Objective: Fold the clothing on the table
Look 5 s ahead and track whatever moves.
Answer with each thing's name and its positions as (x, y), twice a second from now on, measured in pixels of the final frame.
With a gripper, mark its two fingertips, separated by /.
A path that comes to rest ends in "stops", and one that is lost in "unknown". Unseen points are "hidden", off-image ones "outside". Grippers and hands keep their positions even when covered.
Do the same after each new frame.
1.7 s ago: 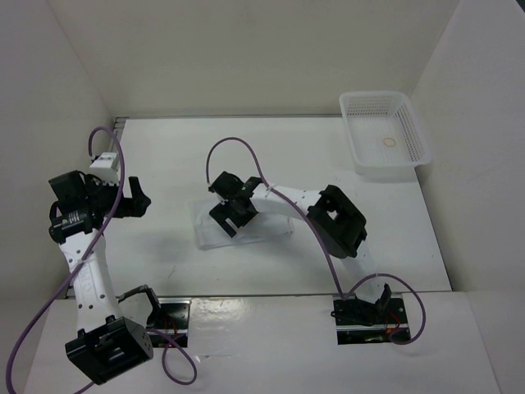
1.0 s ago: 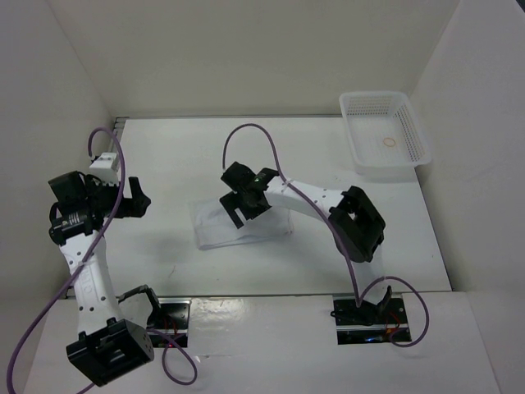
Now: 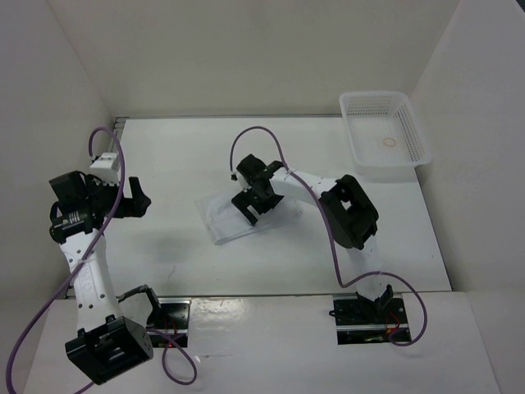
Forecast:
robot's left gripper: (122, 198)/(149, 200) (123, 198)/(150, 200) (143, 186)/(165, 190) (183, 208)/(196, 210) (198, 202)/(208, 204) (199, 206)/(205, 208) (199, 211)/(201, 211) stops
robot's right gripper: (254, 223)/(272, 207) (258, 215)/(270, 196) (248, 190)/(263, 171) (284, 188)/(303, 172) (291, 184)/(311, 170) (291, 185)/(311, 171) (290, 183)/(310, 170) (292, 178)/(306, 171) (285, 175)/(296, 170) (282, 179)/(290, 176) (278, 182)/(282, 180)

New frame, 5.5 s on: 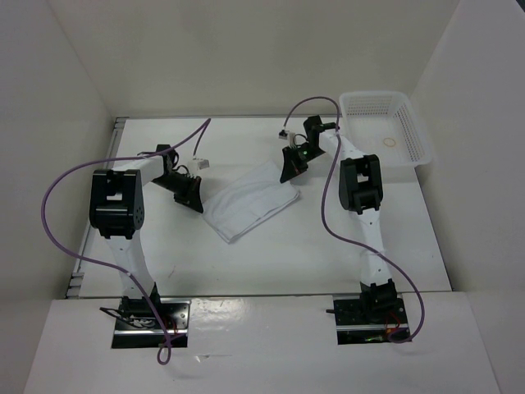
white folded cloth: (249, 202) (249, 201) (240, 207) (235, 216) (235, 216) (235, 215) (235, 215) (235, 215) (234, 215) (234, 216) (233, 219)
robot's left gripper: (203, 211)/(203, 211) (205, 211)/(205, 211) (205, 211)/(205, 211) (206, 211)/(206, 211) (206, 211)/(206, 211) (206, 211)/(206, 211) (152, 185)/(172, 191) (211, 185)/(218, 194) (231, 208)/(234, 213) (225, 224)/(228, 225) (225, 215)/(229, 214)
robot's right gripper: (281, 183)/(281, 183) (281, 178)/(281, 178) (251, 183)/(251, 183) (228, 200)/(228, 200) (224, 215)/(224, 214) (214, 222)/(221, 209) (254, 218)/(261, 198) (322, 220)/(337, 208) (333, 216)/(350, 206) (333, 216)/(350, 206) (335, 214)/(355, 204)

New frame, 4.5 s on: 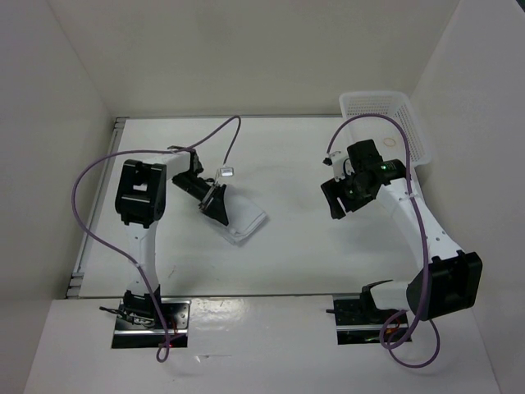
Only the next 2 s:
robot's left gripper: (225, 223)/(228, 224) (225, 220)/(229, 219) (140, 152)/(169, 169) (107, 202)/(139, 201) (107, 200)/(138, 198)
robot's right gripper: (333, 216)/(350, 206) (334, 215)/(353, 205) (366, 193)/(399, 187) (380, 187)/(413, 190) (384, 184)/(417, 188)

